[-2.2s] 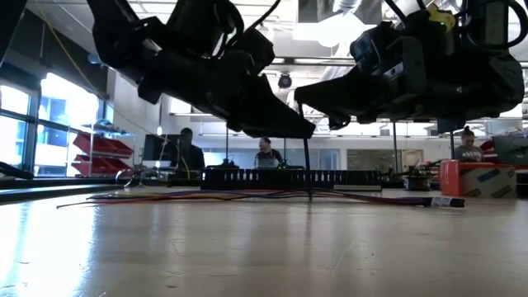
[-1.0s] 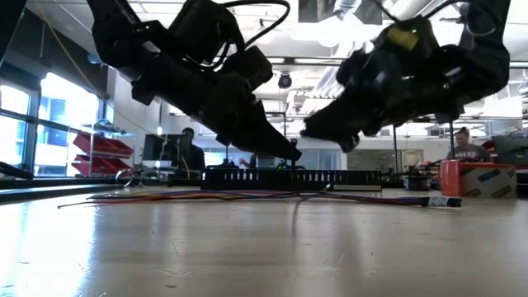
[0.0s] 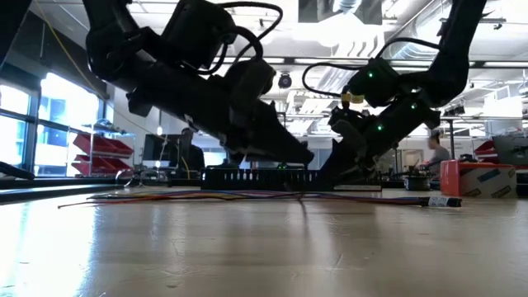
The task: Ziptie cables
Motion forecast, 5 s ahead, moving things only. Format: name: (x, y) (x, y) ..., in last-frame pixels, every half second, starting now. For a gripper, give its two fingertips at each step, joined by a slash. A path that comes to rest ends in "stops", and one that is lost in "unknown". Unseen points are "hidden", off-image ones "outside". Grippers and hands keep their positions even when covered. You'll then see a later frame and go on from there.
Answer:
black zip tie: (304, 188) (306, 190) (306, 190) (311, 191) (323, 182) (322, 177) (327, 183) hidden hidden hidden hidden
robot's left gripper: (310, 158)/(310, 158) (311, 162)/(311, 162) (311, 164)/(311, 164) (310, 164)/(310, 164) (293, 154)/(293, 154) (298, 167)/(297, 169) (333, 180)/(323, 189) (346, 199)/(336, 207) (337, 201)/(329, 211) (335, 203)/(333, 208) (337, 193)/(336, 195)
robot's right gripper: (316, 182)/(322, 186) (292, 186)/(299, 191) (284, 191)/(290, 195) (286, 194)/(286, 194) (289, 148)/(289, 148) (305, 149)/(305, 149) (310, 157)/(310, 157) (312, 161)/(312, 161) stops

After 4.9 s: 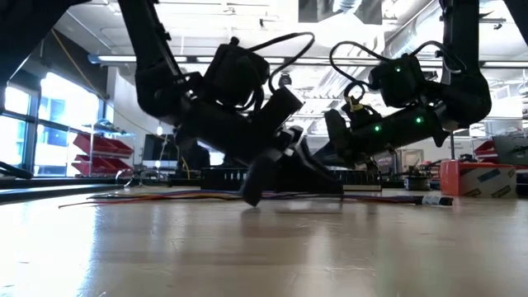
black zip tie: hidden hidden (346, 197) (327, 196) (318, 196) (320, 197) (330, 199) stops
multicolored cable bundle: (268, 196) (271, 196) (273, 196) (274, 196) (276, 197) (280, 197) (280, 197) (271, 196) stops
robot's left gripper: (335, 193)/(335, 196) (339, 186)/(339, 189) (322, 169)/(323, 176) (272, 149)/(274, 150) stops
robot's right gripper: (312, 161)/(312, 161) (312, 161)/(312, 161) (316, 176)/(316, 176) (299, 180)/(300, 180) (313, 160)/(318, 167) (362, 195)/(360, 195) (385, 191)/(385, 191) (380, 201)/(379, 201) (375, 192)/(374, 192) (350, 206)/(350, 206) (350, 192)/(350, 192)

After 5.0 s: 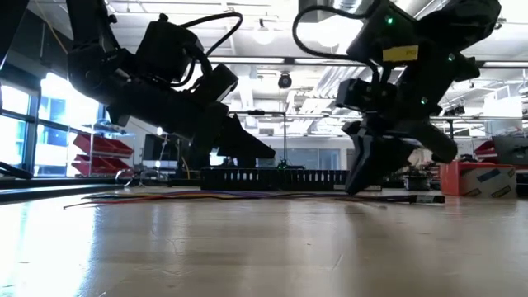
black zip tie: (330, 197) (327, 197) (326, 197) (319, 197) (304, 196) (297, 197) (295, 197) (286, 199) (293, 201) stops
robot's left gripper: (271, 153)/(272, 153) (271, 153)/(272, 153) (271, 152)/(273, 153) (271, 152)/(273, 153) (271, 152)/(273, 153) (271, 152)/(273, 152) (271, 152)/(273, 152) (271, 151)/(273, 152) (271, 151)/(273, 151) (271, 151)/(273, 151) (290, 170)/(293, 170)
robot's right gripper: (350, 192)/(350, 192) (339, 206)/(339, 206) (343, 189)/(343, 189) (347, 202)/(347, 202) (317, 205)/(317, 205) (305, 195)/(305, 195) (301, 199)/(301, 199) (293, 210)/(293, 210) (290, 189)/(290, 189) (304, 168)/(297, 166) (322, 183)/(301, 167)

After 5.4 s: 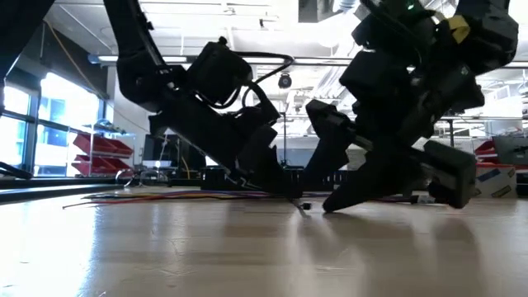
black zip tie: (295, 202) (297, 201) (302, 201) (302, 199) (301, 194) (301, 189) (301, 189) (296, 186) (290, 177) (287, 166) (289, 162)
robot's left gripper: (292, 198)/(296, 198) (293, 211)/(298, 210) (293, 212)/(298, 211) (291, 212)/(297, 211) (291, 212)/(297, 211) (291, 213)/(297, 212) (291, 213)/(297, 211) (290, 184)/(295, 183) (253, 147)/(257, 148) (249, 162)/(252, 163) (290, 178)/(300, 183)
robot's right gripper: (325, 206)/(303, 189) (314, 210)/(294, 190) (308, 201)/(291, 181) (326, 218)/(303, 201) (301, 192)/(292, 177) (296, 176)/(290, 161) (296, 177)/(293, 168) (290, 175)/(290, 175) (276, 174)/(276, 174) (271, 140)/(271, 140) (274, 129)/(274, 129)

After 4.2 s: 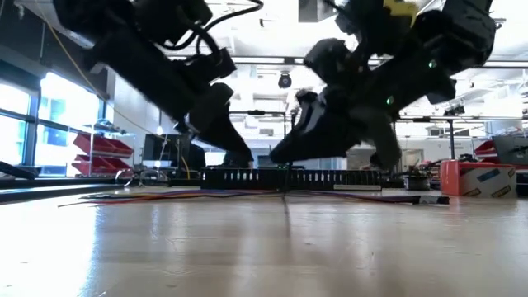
robot's left gripper: (243, 151)/(247, 152) (270, 164)/(274, 165) (294, 170)/(305, 175) (301, 167)/(304, 168) (302, 168)/(302, 168) (303, 168)/(303, 168) (303, 170)/(303, 170) (302, 172)/(302, 172) (305, 165)/(305, 165) stops
robot's right gripper: (273, 157)/(273, 157) (271, 139)/(271, 139) (280, 138)/(280, 138) (281, 140)/(281, 140) (288, 148)/(285, 147) (312, 70)/(306, 72) (279, 102)/(279, 102) (284, 110)/(284, 110) (286, 117)/(286, 117) (290, 126)/(290, 126) (279, 112)/(279, 112)

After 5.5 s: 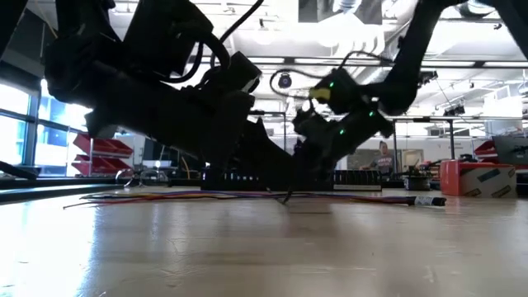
black zip tie: (290, 190) (289, 191) (289, 191) (287, 184) (280, 159) (282, 161) (285, 159) (287, 158) (285, 161) (285, 156) (285, 155)
multicolored cable bundle: (266, 196) (266, 196) (266, 196) (266, 196) (269, 187) (273, 194) (275, 192) (278, 190) (276, 195) (275, 188) (274, 186)
robot's left gripper: (306, 174)/(306, 174) (304, 177)/(304, 177) (304, 178)/(304, 178) (304, 177)/(304, 177) (294, 140)/(294, 140) (292, 130)/(292, 130) (295, 131)/(295, 131) (297, 127)/(297, 127) stops
robot's right gripper: (277, 180)/(281, 186) (262, 187)/(267, 192) (264, 187)/(265, 191) (260, 191)/(260, 191) (276, 155)/(276, 155) (281, 159)/(281, 159) (282, 153)/(282, 153) (279, 142)/(279, 142) (276, 157)/(276, 157) (274, 150)/(274, 150) (280, 145)/(280, 145)

